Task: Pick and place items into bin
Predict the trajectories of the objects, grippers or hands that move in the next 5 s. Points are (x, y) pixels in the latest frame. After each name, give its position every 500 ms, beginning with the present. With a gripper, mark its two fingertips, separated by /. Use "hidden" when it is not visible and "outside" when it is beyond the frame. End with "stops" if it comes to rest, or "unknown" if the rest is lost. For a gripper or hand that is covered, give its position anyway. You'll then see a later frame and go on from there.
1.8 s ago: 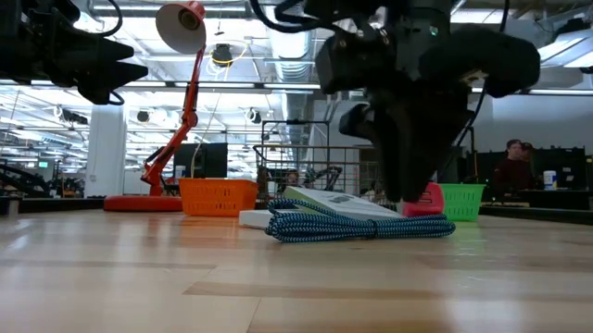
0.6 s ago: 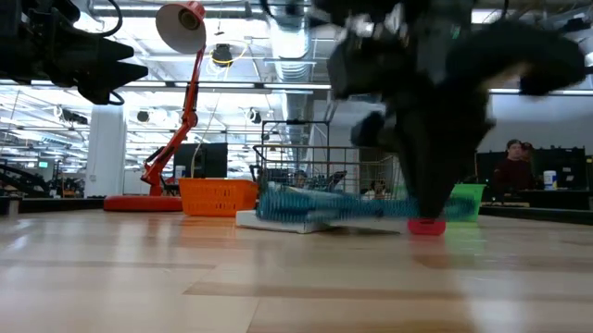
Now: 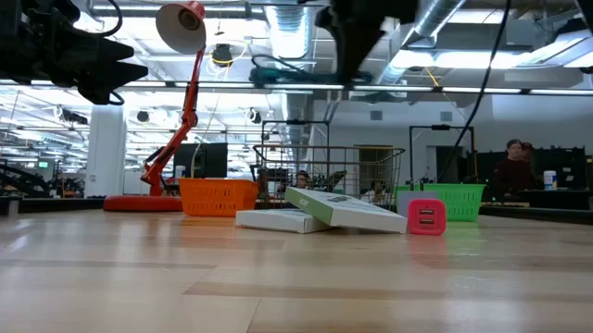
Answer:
blue braided cable bundle: (311, 76) (321, 117) (330, 158) (338, 175) (345, 187) (352, 198) stops
robot's right gripper: (343, 86)/(343, 86) (324, 110)/(324, 110) (338, 154)/(338, 154) (348, 148)/(346, 146) (329, 124)/(329, 122) (345, 114)/(345, 115) (340, 105)/(341, 107) (389, 110)/(391, 116) (400, 116)/(402, 122) (399, 167)/(409, 171) (406, 191)/(415, 192)

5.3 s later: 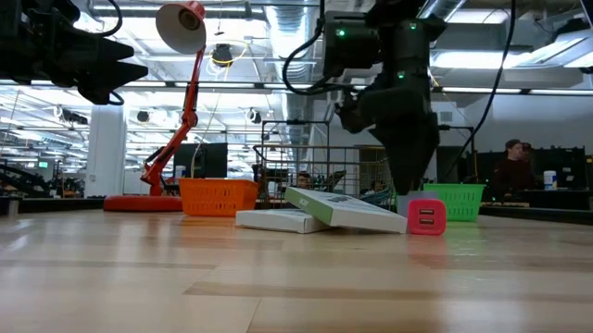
white wall charger: (417, 203) (417, 203) (417, 203) (417, 203) (417, 203) (420, 199) (418, 176) (413, 145) (417, 144) (436, 170) hidden
robot's right gripper: (403, 194)/(411, 196) (404, 195)/(412, 196) (417, 197)/(426, 197) (415, 198)/(422, 197) (417, 197)/(420, 196) (415, 197)/(419, 196) (414, 169)/(417, 168) (413, 130)/(416, 126) (415, 138)/(421, 133) (413, 140)/(419, 135) (413, 141)/(418, 137)

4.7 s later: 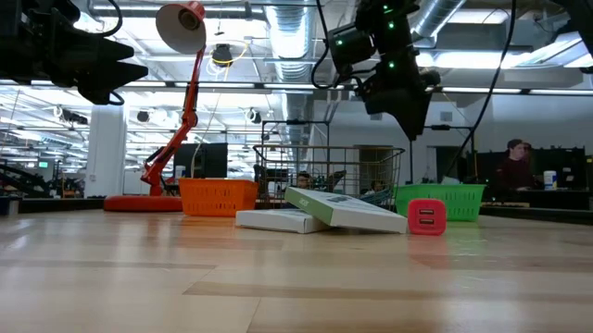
robot's right gripper: (414, 140)/(419, 135) (410, 139)/(414, 137) (386, 125)/(389, 128) (388, 109)/(394, 117) (370, 111)/(374, 116) (390, 151)/(393, 152) (405, 162)/(405, 164) (409, 158)/(404, 161) (420, 179)/(419, 179) (416, 179)/(415, 179) (419, 180)/(414, 179)

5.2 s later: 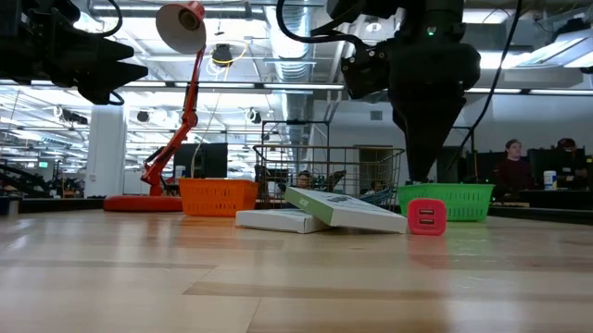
pink USB charger: (426, 216) (426, 216) (426, 216) (424, 216) (419, 216) (424, 211) (459, 188) (455, 161) hidden hidden hidden
robot's right gripper: (419, 179)/(416, 179) (421, 179)/(419, 180) (446, 211)/(440, 206) (439, 216)/(434, 212) (425, 215)/(422, 212) (433, 215)/(429, 212) (479, 183)/(472, 179) (461, 160)/(457, 150) (442, 172)/(443, 161) (442, 172)/(440, 158) (418, 145)/(418, 124)

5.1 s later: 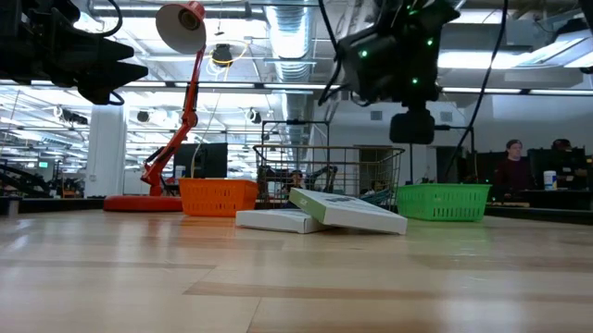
robot's left gripper: (147, 72)/(135, 57) (147, 72)/(135, 57) (147, 66)/(135, 50) (147, 69)/(135, 48) (146, 75)/(135, 51) (146, 77)/(135, 50) (146, 77)/(135, 51) (146, 77)/(135, 51) (144, 58)/(127, 28) (151, 55)/(131, 25) (179, 49)/(163, 23)
robot's right gripper: (412, 140)/(413, 118) (430, 140)/(439, 120) (428, 45)/(444, 36) (417, 11)/(438, 12) (378, 73)/(406, 79) (319, 121)/(335, 117) (313, 13)/(300, 28) outside/(392, 5) (432, 46)/(408, 70) (441, 72)/(416, 97) (430, 91)/(408, 117)

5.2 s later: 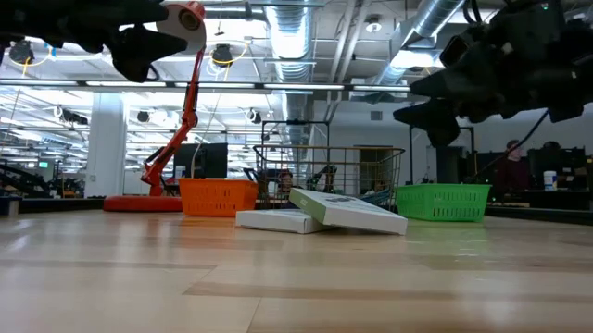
robot's left gripper: (189, 42)/(173, 16) (190, 45)/(174, 20) (190, 44)/(172, 18) (203, 64)/(187, 45) (234, 112)/(219, 103) (253, 143)/(238, 140) (268, 142)/(264, 135) (282, 156)/(285, 152) stops
robot's right gripper: (409, 91)/(393, 116) (372, 120)/(363, 138) (391, 171)/(390, 172) (404, 200)/(404, 200) (408, 205)/(408, 205) (408, 206)/(408, 206) (408, 205)/(408, 205) (407, 205)/(407, 205) (420, 214)/(420, 214) (449, 226)/(449, 226) (437, 222)/(437, 222)

